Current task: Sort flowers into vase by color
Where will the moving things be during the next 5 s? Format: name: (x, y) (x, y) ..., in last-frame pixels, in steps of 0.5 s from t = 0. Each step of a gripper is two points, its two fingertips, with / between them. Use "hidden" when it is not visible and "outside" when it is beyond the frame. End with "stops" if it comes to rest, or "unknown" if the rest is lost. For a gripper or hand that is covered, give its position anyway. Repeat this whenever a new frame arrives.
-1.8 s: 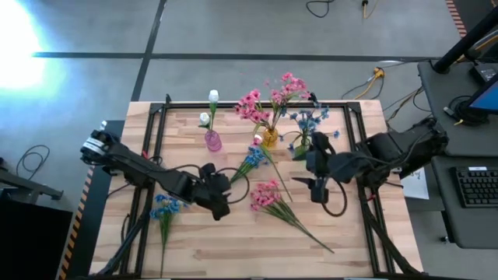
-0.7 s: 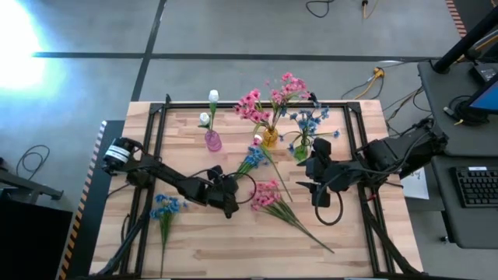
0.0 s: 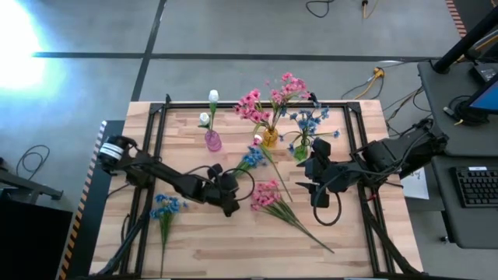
blue flower bunch: (242, 169) (242, 169) (241, 169) (242, 172) (246, 177) (261, 181) (277, 186) (289, 187) (293, 185) (296, 181) (304, 169)
robot's left gripper: (236, 182)/(238, 188) (229, 174)/(233, 183) (225, 177)/(227, 179) (225, 182)/(225, 182) (223, 183)/(223, 183) (230, 182)/(230, 182) (251, 184)/(251, 184) (268, 185)/(268, 185) (273, 183)/(273, 183) (272, 182)/(273, 184) (264, 175)/(267, 186)
robot's right gripper: (297, 182)/(298, 167) (296, 180)/(298, 165) (296, 180)/(298, 165) (298, 185)/(299, 170) (298, 190)/(298, 175) (290, 195)/(290, 181) (276, 197)/(275, 181) (274, 197)/(273, 180) (273, 191)/(273, 179) (273, 185)/(273, 185) (281, 172)/(281, 172)

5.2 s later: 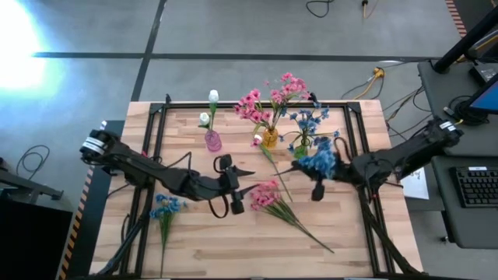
blue flower bunch: (307, 165) (324, 140) (324, 132) (320, 128) (320, 128) (322, 125) (320, 126) (318, 128) (315, 129) (311, 131) (309, 133)
robot's right gripper: (293, 162)/(293, 162) (314, 135)/(314, 134) (315, 124)/(315, 124) (313, 124)/(313, 124) (312, 124)/(312, 124) (313, 119)/(313, 119) (311, 122)/(311, 122) (311, 123)/(311, 123) (310, 124)/(312, 123) (306, 127)/(316, 120) (304, 131)/(317, 120)

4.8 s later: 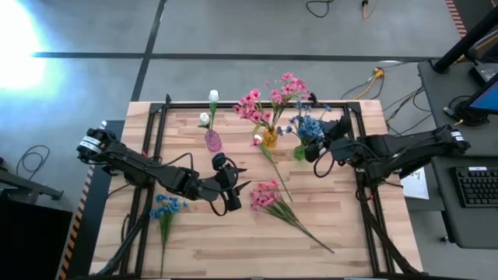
robot's left gripper: (247, 171)/(250, 180) (247, 171)/(250, 180) (247, 171)/(250, 180) (247, 171)/(250, 181) (245, 178)/(247, 188) (247, 183)/(249, 194) (238, 201)/(239, 212) (235, 205)/(238, 215) (233, 217)/(234, 228) (233, 216)/(235, 226) (234, 213)/(236, 223)
robot's right gripper: (304, 131)/(315, 121) (306, 128)/(319, 117) (309, 123)/(321, 111) (297, 147)/(303, 131) (306, 203)/(308, 188) (310, 221)/(317, 205) (288, 226)/(294, 209) (279, 224)/(284, 208) (286, 227)/(292, 212) (284, 230)/(290, 215) (286, 226)/(289, 219)

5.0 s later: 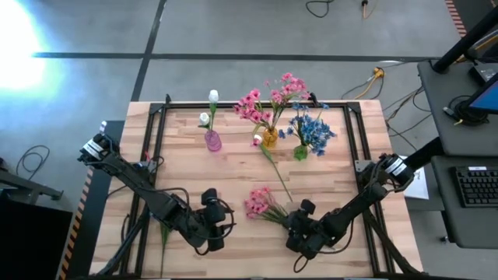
pink flower bunch: (277, 215) (277, 215) (278, 213) (282, 218) (285, 224) (278, 218) (273, 211) (273, 210) (276, 209) (279, 207) (279, 206)
robot's left gripper: (234, 213)/(236, 223) (236, 211)/(237, 221) (233, 209)/(234, 220) (244, 213)/(244, 225) (272, 216)/(272, 228) (279, 216)/(278, 226) (282, 210)/(282, 218) (282, 214)/(282, 214) (275, 211)/(275, 211) stops
robot's right gripper: (286, 226)/(289, 219) (287, 223)/(287, 223) (291, 215)/(291, 215) (294, 208)/(294, 207) (289, 229)/(289, 229) (280, 220)/(280, 220) (276, 215)/(276, 214) (274, 214)/(275, 207) (273, 214)/(275, 200) (269, 212)/(271, 199) (268, 207)/(269, 205)

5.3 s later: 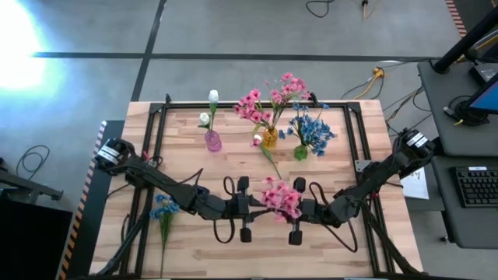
pink flower bunch: (279, 202) (286, 174) (282, 129) (284, 117) (287, 105) (288, 97) (286, 97) (284, 96) (280, 96) (276, 98) (274, 101)
robot's left gripper: (273, 207)/(274, 208) (257, 195)/(258, 206) (243, 185)/(243, 195) (246, 196)/(245, 206) (235, 175)/(236, 185) (232, 166)/(234, 176) (237, 187)/(235, 198) (241, 183)/(238, 193) (238, 180)/(235, 190) (238, 175)/(236, 185) (237, 173)/(236, 183)
robot's right gripper: (269, 206)/(269, 205) (276, 175)/(276, 174) (270, 135)/(270, 134) (276, 125)/(277, 125) (279, 111)/(279, 110) (279, 101)/(280, 100) (276, 105)/(276, 104) (277, 102)/(277, 102) (271, 102)/(272, 102) (271, 104)/(271, 104) (270, 107)/(271, 106)

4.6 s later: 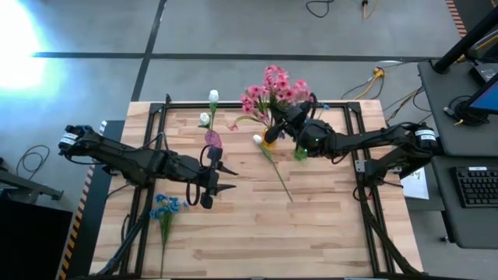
pink flower bunch: (275, 99) (274, 101) (273, 103) (273, 106) stops

